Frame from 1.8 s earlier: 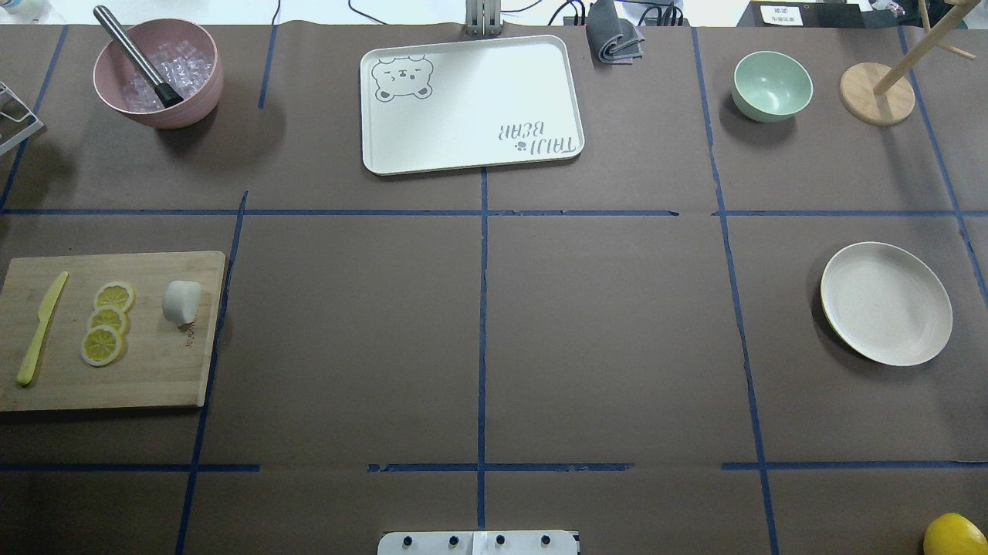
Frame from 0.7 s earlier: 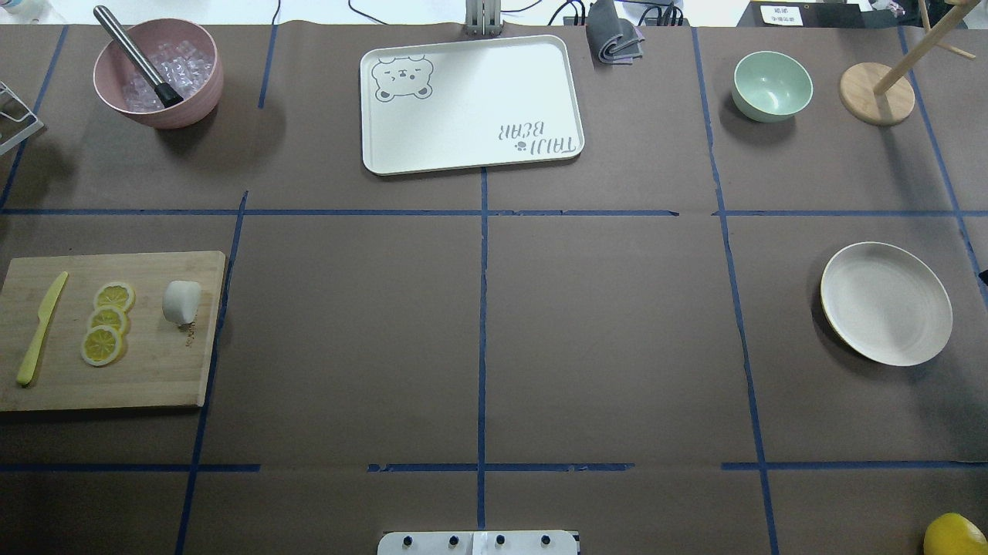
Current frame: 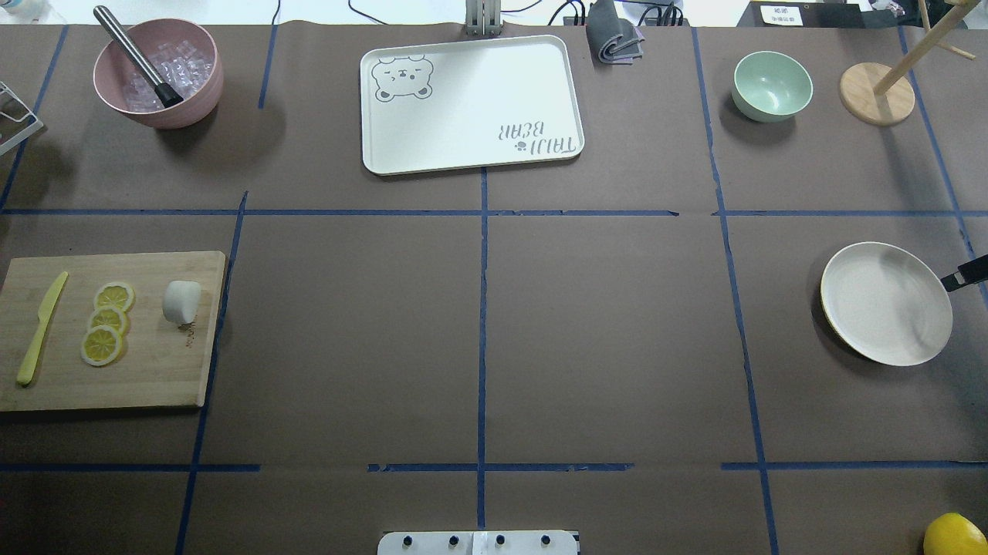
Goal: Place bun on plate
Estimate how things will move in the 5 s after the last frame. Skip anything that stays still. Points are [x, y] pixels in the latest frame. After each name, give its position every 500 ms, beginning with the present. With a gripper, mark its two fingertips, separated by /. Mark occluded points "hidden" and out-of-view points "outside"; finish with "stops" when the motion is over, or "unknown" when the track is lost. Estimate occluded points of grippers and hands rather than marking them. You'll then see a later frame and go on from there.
round white plate: [886, 304] [886, 304] [882, 308] [853, 295] [755, 268] [609, 262] [497, 286] [473, 306] stops
robot's right gripper: [944, 285]/[985, 276] [914, 295]/[952, 288] [919, 303]/[934, 300] [912, 290]/[915, 290] [828, 257]/[830, 257] [658, 259]/[660, 259] [545, 297]/[548, 297] [525, 314]/[542, 316] [537, 275]/[588, 286] [640, 224]/[696, 223] [823, 207]/[879, 192]

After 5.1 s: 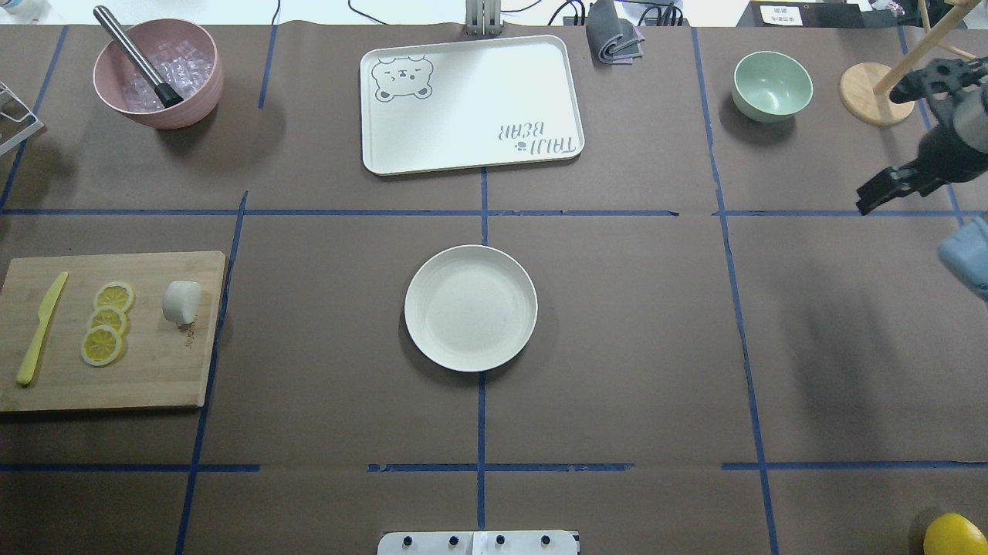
white bun: [182, 302] [182, 302] [182, 302] [182, 302] [182, 302] [186, 300] [206, 289] [295, 286] [417, 297] [466, 318] [483, 325]
robot's left gripper: outside outside outside/[45, 227] [122, 263]/[179, 270] [153, 284]/[207, 292] [169, 295]/[205, 300] [188, 293]/[202, 295] [284, 271]/[299, 271] [434, 293]/[449, 291] [472, 323]/[491, 320] [457, 321]/[511, 315]
robot's right gripper: [865, 211]/[920, 193] outside outside stops

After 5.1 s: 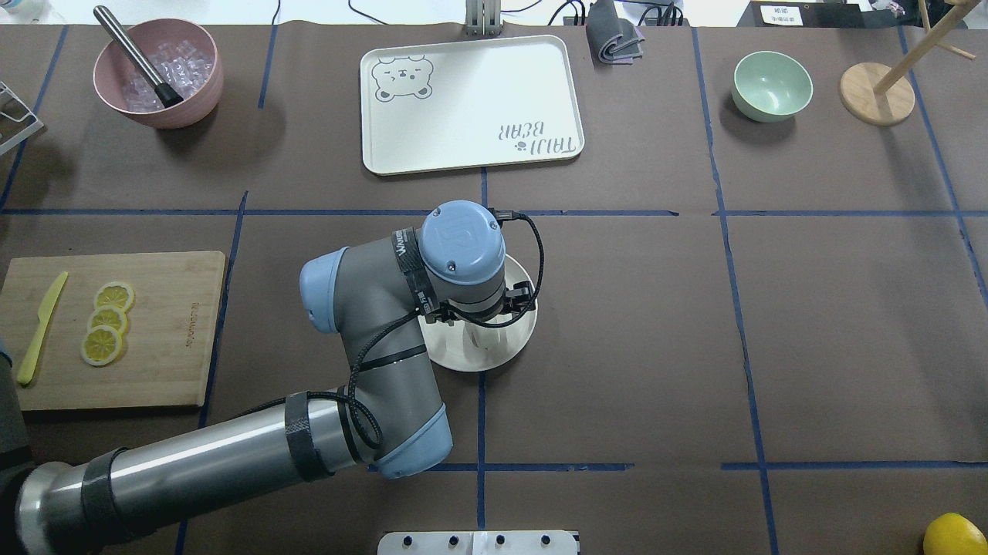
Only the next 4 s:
robot's left gripper: [452, 318]/[509, 312] [327, 294]/[389, 300] [97, 233]/[157, 254] outside outside outside outside outside outside

